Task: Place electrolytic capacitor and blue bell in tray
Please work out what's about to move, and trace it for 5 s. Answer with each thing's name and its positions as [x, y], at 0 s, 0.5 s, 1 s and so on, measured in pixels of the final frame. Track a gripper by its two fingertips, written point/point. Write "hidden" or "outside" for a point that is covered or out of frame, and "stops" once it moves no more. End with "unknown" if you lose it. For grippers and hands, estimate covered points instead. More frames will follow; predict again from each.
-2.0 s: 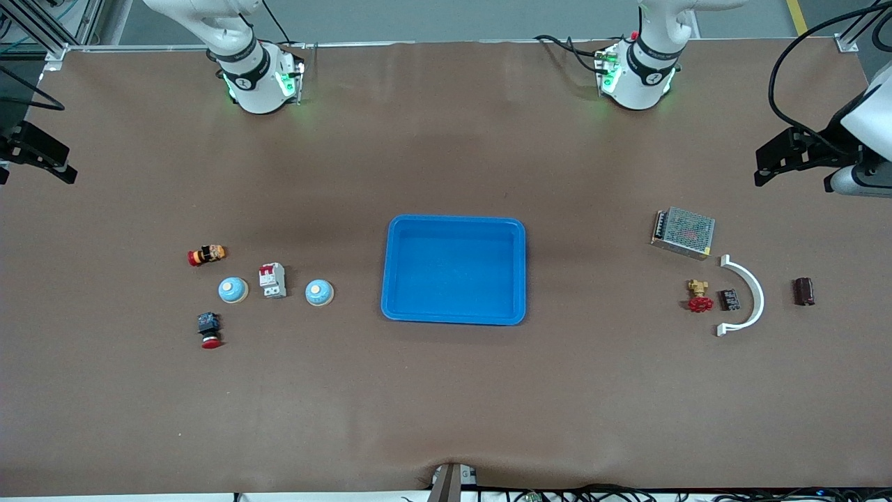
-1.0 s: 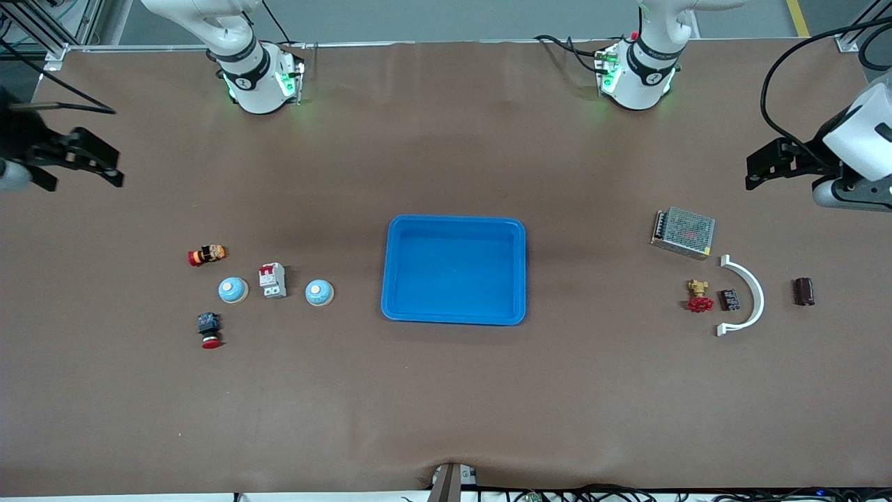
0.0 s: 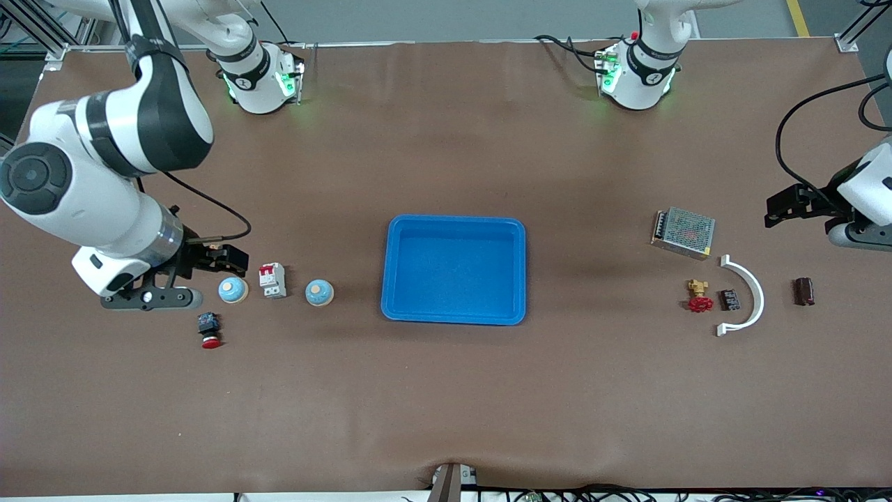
robot's left gripper: [768, 224]/[823, 230] [774, 232]/[826, 236] [792, 253]/[841, 258] [792, 271]/[840, 276] [790, 283]/[836, 288] [792, 285]/[836, 289] [802, 280]/[844, 280] [791, 286]/[830, 287] [794, 290]/[833, 292] stops
robot's right gripper: [192, 274]/[242, 272] [221, 286]/[267, 283] [246, 287]/[289, 283] [265, 286]/[307, 280] [274, 287]/[314, 281] [284, 284]/[323, 278] [289, 284]/[327, 278] [301, 289]/[338, 282] [301, 293]/[337, 286] stops

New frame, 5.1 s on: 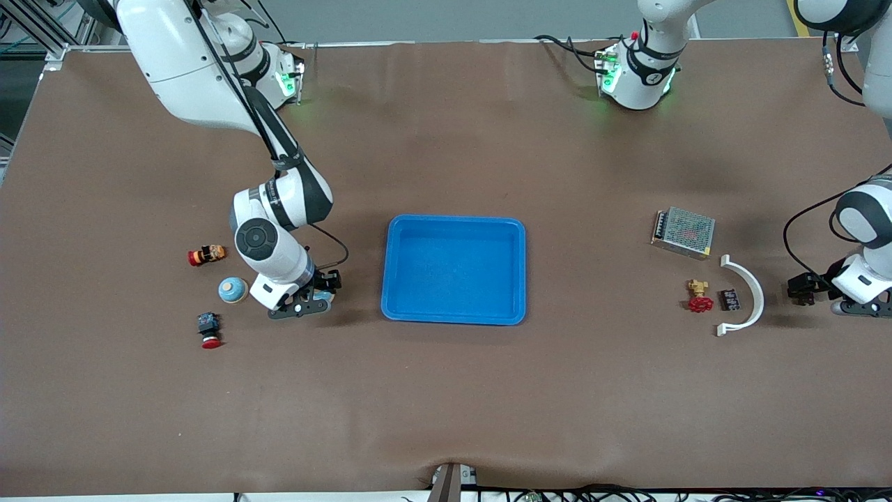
light blue bell: [319, 293] [319, 292] [326, 290] [354, 279] [391, 261] [420, 247] stops
dark brown electrolytic capacitor: [804, 291] [808, 291] [811, 294] [806, 301] [787, 310] [762, 317] [719, 319] [668, 317] [601, 312] [556, 307] [526, 304]
robot's left gripper: [792, 295]/[829, 296] [803, 295]/[817, 296] [803, 295]/[817, 296] [803, 307]/[817, 308] [788, 312]/[802, 309] [757, 325]/[768, 318] [719, 326]/[726, 314] [661, 326]/[665, 312] [596, 315]/[598, 300] [551, 309]/[552, 294] [517, 299]/[517, 285]
robot's right gripper: [306, 295]/[332, 290] [306, 296]/[332, 292] [303, 289]/[330, 287] [346, 271]/[374, 273] [385, 247]/[412, 249] [405, 241]/[431, 243] [411, 241]/[436, 243] [410, 240]/[436, 242] [411, 241]/[436, 243] [405, 240]/[440, 243] [389, 231]/[427, 234]

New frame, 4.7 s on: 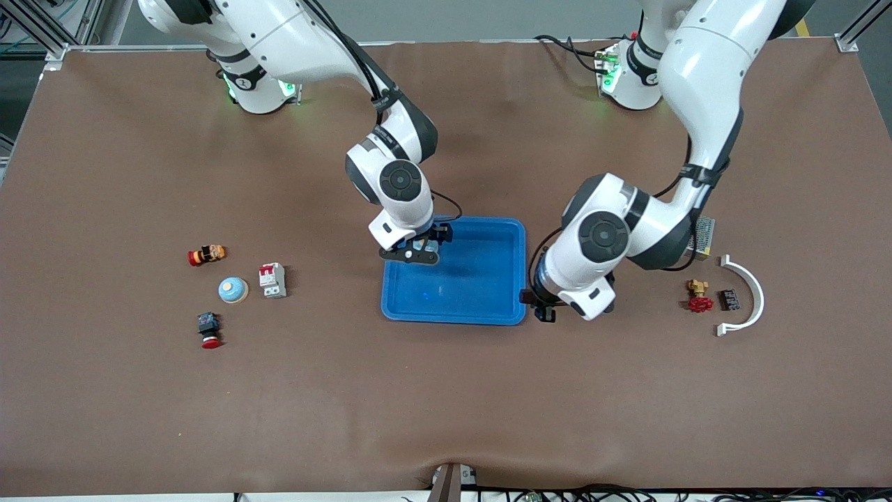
dark brown electrolytic capacitor: [539, 305] [514, 302] [496, 300] [493, 301] stops
robot's left gripper: [535, 306]/[535, 291] [504, 296]/[504, 282] [492, 296]/[492, 283] [491, 299]/[491, 286] [491, 300]/[492, 288] [490, 302]/[490, 290] [490, 303]/[491, 290] [488, 306]/[490, 285] [488, 314]/[490, 279] [497, 317]/[500, 280] [520, 328]/[529, 290]
robot's right gripper: [404, 237]/[439, 241] [361, 230]/[401, 232] [300, 243]/[343, 240] [234, 266]/[279, 257] [197, 279]/[244, 265] [169, 301]/[213, 282] [176, 303]/[216, 283] [182, 303]/[219, 283] [191, 306]/[227, 286] [197, 306]/[232, 286] [203, 305]/[237, 285]

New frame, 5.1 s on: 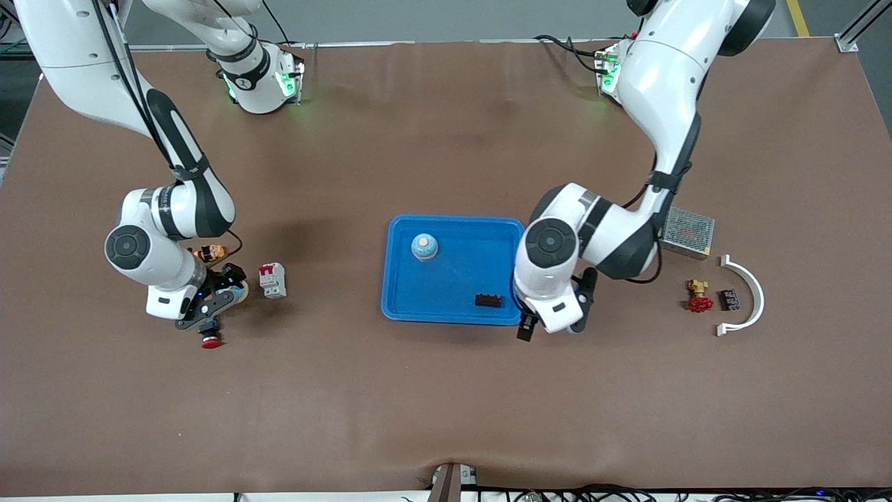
light blue bell: [233, 290] [233, 290] [233, 290] [233, 290] [233, 290] [233, 290] [233, 290] [229, 288] [219, 281] [238, 276] [293, 271]
robot's left gripper: [525, 330]/[536, 292] [568, 341]/[587, 306] [604, 348]/[634, 321] [622, 353]/[660, 334] [652, 342]/[694, 338] [697, 339]/[741, 335] [726, 336]/[768, 332] [720, 317]/[759, 313] [718, 312]/[757, 308] stops
robot's right gripper: [204, 306]/[238, 286] [212, 306]/[244, 286] [212, 306]/[244, 286] [212, 305]/[245, 285] [213, 305]/[245, 285] [218, 304]/[246, 287] [222, 304]/[245, 290] [218, 301]/[242, 287] [206, 290]/[231, 277] [219, 287]/[247, 278] [288, 272]/[317, 269]

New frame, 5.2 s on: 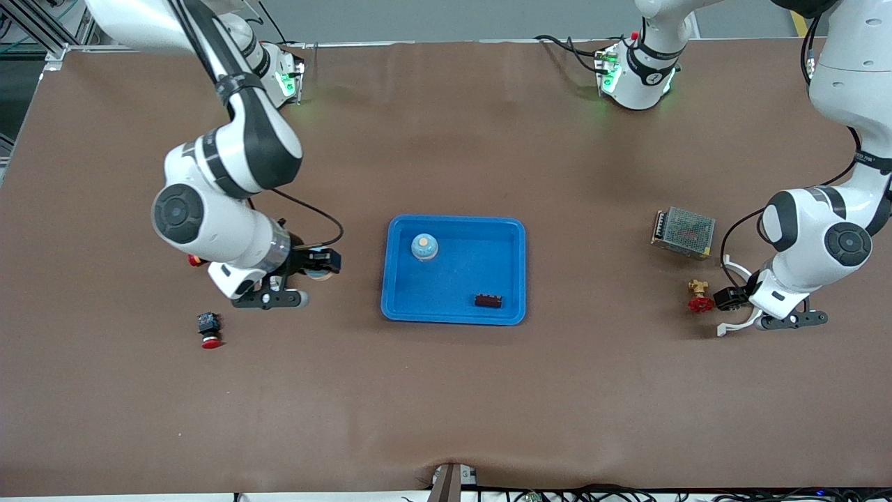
light blue bell: [319, 268] [373, 262] [400, 269] [410, 278] [412, 282] stops
small black capacitor: [730, 300] [730, 300] [730, 300] [730, 300] [730, 300] [730, 300] [730, 300] [730, 300] [725, 301] [718, 303] [694, 305]
robot's left gripper: [721, 306]/[758, 301] [720, 305]/[757, 301] [719, 305]/[755, 301] [718, 304]/[754, 300] [716, 304]/[753, 300] [718, 304]/[747, 301] [723, 303]/[737, 302] [723, 304]/[737, 302] [728, 307]/[742, 305] [721, 310]/[734, 306] [688, 307]/[699, 299]
robot's right gripper: [307, 270]/[336, 268] [363, 263]/[391, 265] [387, 267]/[414, 271] [394, 279]/[421, 282] [396, 283]/[422, 286] [405, 284]/[431, 287] [403, 286]/[429, 289] [404, 288]/[429, 290] [401, 287]/[432, 290] [399, 288]/[435, 292] [391, 285]/[429, 290]

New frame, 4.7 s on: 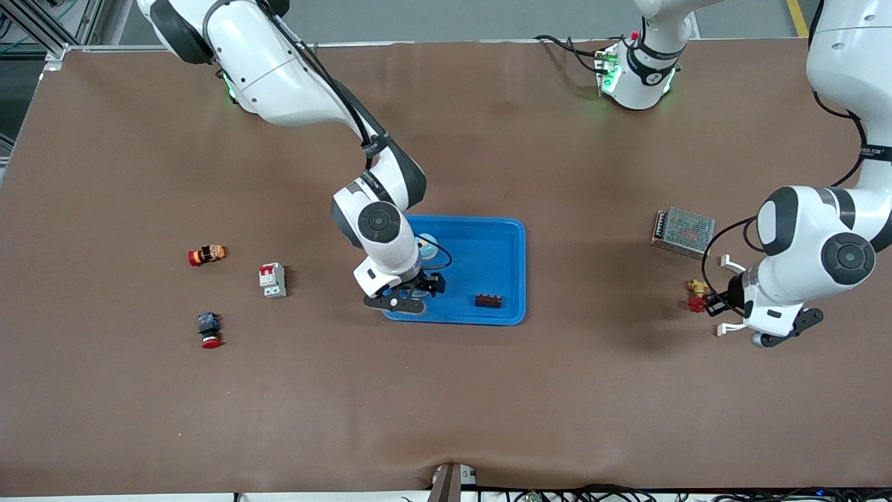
small black capacitor: [715, 304] [674, 305] [606, 298] [570, 287] [533, 276] [497, 265] stops
robot's left gripper: [707, 308]/[719, 302] [665, 308]/[673, 297] [601, 298]/[607, 285] [556, 282]/[559, 268] [518, 276]/[519, 263] [493, 268]/[494, 255] [493, 269]/[493, 257] [496, 269]/[497, 257] [497, 268]/[498, 257] [499, 271]/[501, 256] [500, 279]/[504, 247]
robot's right gripper: [397, 289]/[433, 293] [379, 279]/[418, 284] [353, 251]/[396, 256] [314, 219]/[361, 221] [265, 204]/[315, 202] [190, 197]/[242, 193] [126, 201]/[178, 196] [89, 201]/[142, 199] [71, 198]/[125, 196] stops

